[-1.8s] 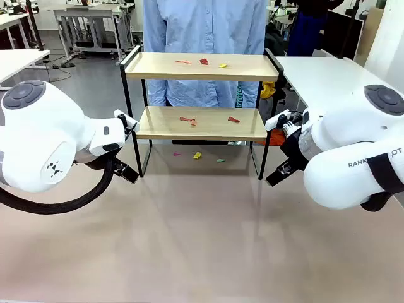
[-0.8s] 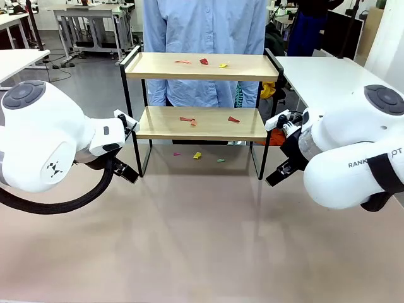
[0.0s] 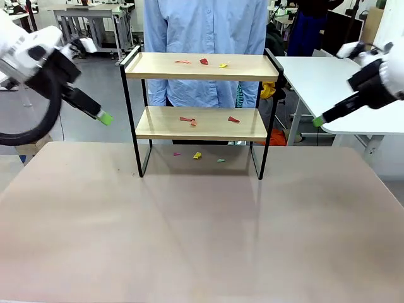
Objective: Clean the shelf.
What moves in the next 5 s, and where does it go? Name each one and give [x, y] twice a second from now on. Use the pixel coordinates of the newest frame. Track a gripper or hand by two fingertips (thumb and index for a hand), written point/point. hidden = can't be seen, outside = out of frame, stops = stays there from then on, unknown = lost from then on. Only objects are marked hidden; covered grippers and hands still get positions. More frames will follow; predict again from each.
turquoise duster: [240, 104] [240, 104] [240, 104] [240, 104] [240, 104] [240, 104] [240, 104] [241, 103] [289, 83] [311, 74] [314, 74]
human hand: outside outside outside outside outside outside outside outside [302, 69]/[304, 90] [308, 64]/[314, 90] [311, 64]/[319, 91]
robot's left gripper: [109, 122]/[99, 115] [92, 116]/[93, 106] [95, 112]/[95, 104] [93, 110]/[92, 105] [95, 120]/[98, 113] [87, 121]/[93, 112] [80, 122]/[87, 109] stops
robot's right gripper: [336, 114]/[317, 122] [340, 112]/[333, 124] [342, 111]/[333, 124] [343, 108]/[336, 118] [336, 113]/[334, 124] [339, 117]/[340, 129] [344, 112]/[346, 124] stops

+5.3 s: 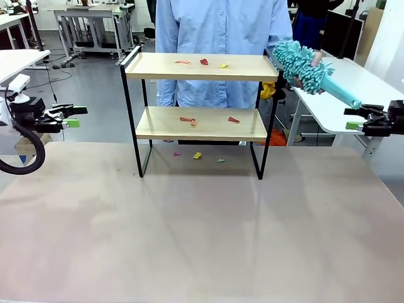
turquoise duster: [316, 74] [312, 73] [309, 72] [307, 71] stops
human hand: [313, 65]/[320, 92] [309, 64]/[317, 91] [306, 63]/[314, 90] [303, 62]/[312, 89] [302, 62]/[311, 89] stops
robot's right gripper: [344, 113]/[346, 124] [380, 93]/[381, 104] outside outside/[394, 61] outside/[395, 64] outside/[389, 46] [384, 42]/[356, 46] [359, 60]/[329, 67] [363, 56]/[333, 62] [351, 74]/[322, 81] [345, 90]/[318, 97]

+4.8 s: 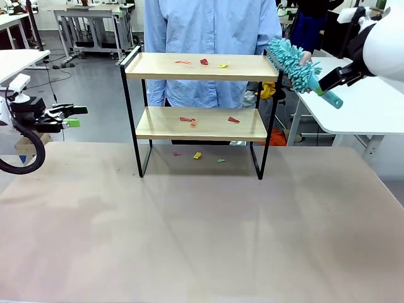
turquoise duster: [304, 73] [304, 73] [304, 72] [308, 73] [311, 74] [311, 74] [311, 75] [339, 89] [357, 135] [344, 182] [319, 227]
human hand: [301, 64]/[309, 92] [301, 64]/[309, 92] [301, 63]/[309, 90] [319, 65]/[314, 95] [336, 67]/[320, 99] outside outside outside outside outside outside
robot's right gripper: [345, 87]/[318, 94] [337, 93]/[320, 97] [330, 97]/[323, 99] [334, 96]/[330, 97] [337, 98]/[333, 98] [335, 98]/[331, 99] [335, 98]/[331, 99] [373, 102]/[369, 103] outside outside [390, 202]/[393, 205]

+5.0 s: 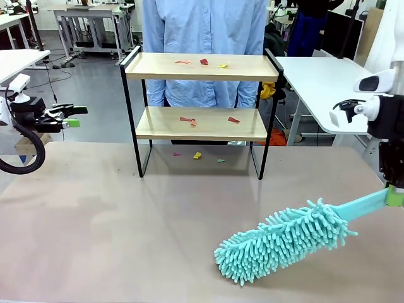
turquoise duster: [319, 227] [323, 223] [323, 223] [323, 223] [323, 223] [297, 170] [249, 73] [208, 37] [200, 39] [169, 19] [149, 24]
human hand: outside [221, 104]/[224, 112] [200, 80]/[197, 86] [179, 57]/[171, 61] [175, 52]/[165, 56] [174, 50]/[164, 52] outside outside outside outside outside
robot's right gripper: [390, 202]/[393, 205] [395, 198]/[397, 201] [395, 198]/[397, 201] [395, 198]/[397, 201] [395, 198]/[397, 201] [377, 162]/[379, 165] [318, 67]/[315, 68] [235, 58]/[230, 57] [235, 58]/[229, 57] [183, 32]/[176, 31] [154, 42]/[147, 40]

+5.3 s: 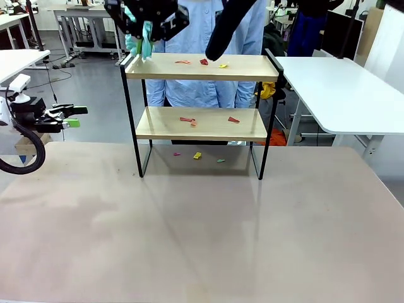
turquoise duster: [139, 32] [145, 52] [166, 58] [187, 63] [236, 66] [278, 62] [278, 59] [252, 75] [220, 96] [188, 117] [214, 151]
orange paper strip: [183, 62] [183, 62] hidden hidden hidden hidden [256, 116] [255, 120] [254, 125] [253, 131] [253, 131]
red paper scrap: [204, 62] hidden hidden hidden [244, 86] [261, 126] [260, 127] hidden hidden hidden hidden
yellow paper scrap: [223, 66] [223, 66] [223, 66] [223, 66] hidden [277, 121] [249, 156] [244, 163] stops
robot's right gripper: [147, 54]/[141, 53] [149, 71]/[143, 70] [153, 73]/[147, 72] [195, 84]/[189, 83] [253, 91]/[248, 89] [299, 87]/[293, 86] [298, 86]/[291, 85] [311, 28]/[304, 26] [291, 44]/[286, 43] [278, 133]/[278, 135] [321, 199]/[322, 202]

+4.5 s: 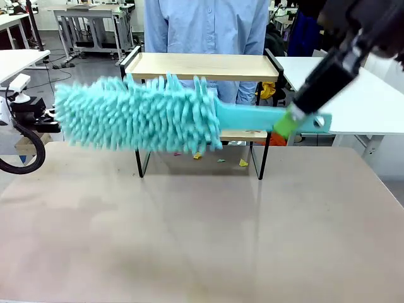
turquoise duster: [188, 117] [214, 151] [240, 186] [266, 221] [266, 221] [266, 221] [266, 221] [266, 221] [247, 200] [222, 178] [208, 174]
robot's right gripper: [278, 133]/[278, 135] [321, 199]/[322, 202] [338, 222]/[340, 225] [337, 220]/[338, 223] [337, 220]/[338, 223] [337, 220]/[339, 223] [337, 220]/[339, 223] [337, 220]/[339, 223] [328, 216]/[329, 219] [257, 186]/[253, 187] [232, 188]/[228, 189]

